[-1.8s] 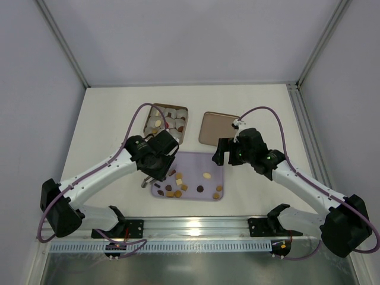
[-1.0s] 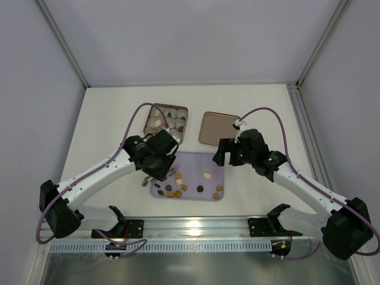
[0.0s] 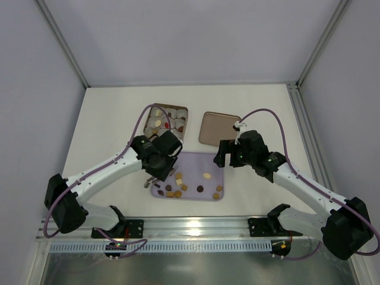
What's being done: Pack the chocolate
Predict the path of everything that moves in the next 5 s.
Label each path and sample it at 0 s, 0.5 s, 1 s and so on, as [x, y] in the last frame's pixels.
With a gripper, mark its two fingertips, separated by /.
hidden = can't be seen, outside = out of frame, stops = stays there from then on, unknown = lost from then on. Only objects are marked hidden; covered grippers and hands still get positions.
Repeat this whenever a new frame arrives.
metal tongs: [160, 177] [161, 173] [163, 168] [163, 168] [161, 161] [160, 145] [160, 131] [157, 133] stops
brown rectangular chocolate: [172, 173] [173, 171] [174, 166] [174, 166] [173, 159] [172, 141] [168, 127] [166, 130] [164, 133] stops
robot's left gripper: [158, 176]/[164, 179] [160, 172]/[165, 175] [161, 168]/[166, 171] [161, 168]/[166, 170] [160, 163]/[165, 165] [159, 145]/[164, 146] [158, 133]/[163, 134] [156, 135]/[160, 135] [155, 136]/[159, 137] stops
robot's right gripper: [215, 160]/[232, 158] [215, 159]/[233, 158] [215, 159]/[233, 158] [215, 159]/[233, 158] [215, 160]/[233, 158] [213, 155]/[231, 152] [209, 151]/[227, 148] stops

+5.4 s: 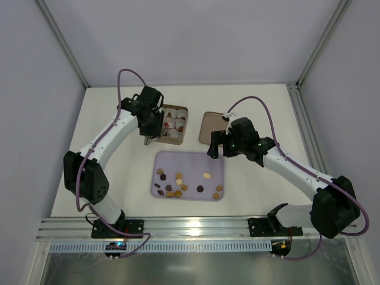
metal tongs: [156, 134] [155, 130] [149, 139] [157, 163] [163, 178] [165, 181] [166, 181] [166, 180] [165, 179] [164, 178] [163, 174]
robot's left gripper: [152, 137]/[159, 137] [151, 132]/[159, 133] [145, 135]/[153, 135] [156, 165]/[164, 167] [158, 180]/[166, 183] [161, 181]/[169, 184] [161, 181]/[169, 184] [163, 181]/[170, 183] [161, 178]/[169, 181] [160, 179]/[167, 182] [160, 177]/[166, 180]
robot's right gripper: [208, 153]/[226, 150] [208, 153]/[226, 150] [208, 153]/[226, 150] [211, 156]/[229, 153] [214, 159]/[232, 156] stops

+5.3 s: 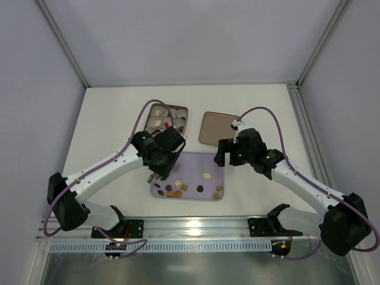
metal tongs: [163, 173] [165, 155] [167, 132] [169, 129] [170, 132] [169, 134] [169, 134] [167, 131] [165, 128] [156, 125] [123, 126]
round caramel-coloured chocolate: [176, 169] [178, 160] hidden hidden hidden hidden hidden hidden hidden hidden hidden
robot's left gripper: [161, 173]/[166, 175] [163, 157]/[168, 159] [163, 132]/[168, 133] [165, 133]/[170, 135] [166, 137]/[171, 139] [166, 137]/[172, 139] [165, 137]/[172, 139] [165, 136]/[172, 138] [161, 133]/[169, 134] [155, 127]/[163, 128] [120, 131]/[129, 129]
robot's right gripper: [215, 159]/[233, 157] [215, 160]/[233, 157] [213, 160]/[231, 157] [212, 161]/[230, 158] [212, 161]/[230, 157] [212, 160]/[230, 157] [212, 160]/[230, 157] [213, 160]/[230, 157] [213, 160]/[230, 157] [213, 160]/[230, 157] [211, 154]/[229, 150]

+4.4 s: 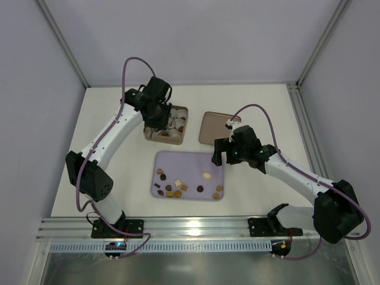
metal tongs: [161, 125] [126, 126] [115, 126] [114, 137] [113, 140] stops
robot's left gripper: [157, 128]/[165, 129] [123, 130]/[132, 128] [114, 135]/[121, 131] [111, 142]/[119, 136] [110, 149]/[123, 141] [109, 149]/[124, 138] [99, 130]/[116, 118] [150, 126]/[169, 123] [170, 135]/[188, 135] [177, 135]/[195, 135] [187, 128]/[204, 128]
robot's right gripper: [213, 160]/[230, 157] [211, 154]/[229, 151] [210, 152]/[228, 149] [210, 150]/[228, 147] [210, 150]/[228, 147] [213, 151]/[231, 148] [220, 138]/[240, 139] [230, 128]/[245, 132] [235, 130]/[243, 132] [238, 132]/[240, 133] [243, 135]/[243, 135]

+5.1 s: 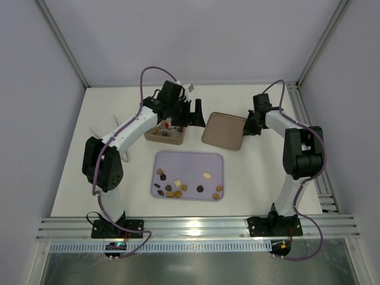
brown square tin lid: [224, 131] [223, 129] [220, 128] [217, 126] [214, 125] [212, 127] [204, 130] [199, 133] [197, 140] [196, 139] [195, 137]
robot's left gripper: [189, 126]/[205, 126] [190, 120]/[205, 120] [193, 122]/[207, 120] [196, 121]/[208, 118] [199, 127]/[206, 124] [203, 125]/[203, 125] [191, 127]/[192, 127] [187, 133]/[188, 133] [185, 137]/[186, 136] stops
robot's right gripper: [244, 134]/[244, 134] [244, 131]/[244, 131] [241, 132]/[241, 132] [239, 130]/[239, 130] [236, 130]/[236, 130] [233, 130]/[238, 133] [212, 139]/[227, 136] [188, 161]/[199, 150] [190, 151]/[196, 145] [191, 148]/[195, 144] [198, 145]/[199, 144]

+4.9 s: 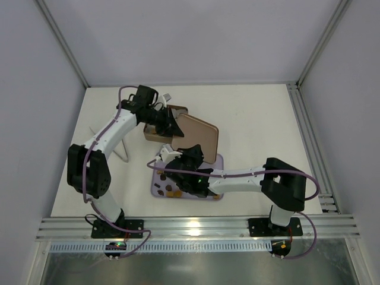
brown square tin lid: [195, 138] [197, 133] [193, 125] [178, 100] [166, 110] [164, 108] [164, 112] [164, 117] [165, 119] [167, 120] [169, 121]
robot's left gripper: [183, 136]/[183, 136] [171, 127]/[185, 119] [128, 81]/[141, 69] [129, 96]/[143, 85] [131, 101]/[146, 91] [134, 107]/[148, 98] [137, 110]/[150, 101] [140, 113]/[153, 105] [141, 114]/[154, 106] [142, 115]/[155, 108] [146, 117]/[159, 111]
robot's right gripper: [198, 145]/[198, 144] [199, 140]/[200, 140] [196, 133]/[197, 132] [176, 104]/[177, 104] [167, 113]/[167, 114] [165, 109]/[165, 109] [166, 114]/[166, 115] [166, 118]/[167, 119] [168, 120]/[168, 121] [173, 121]/[174, 123] [181, 122]/[182, 125]

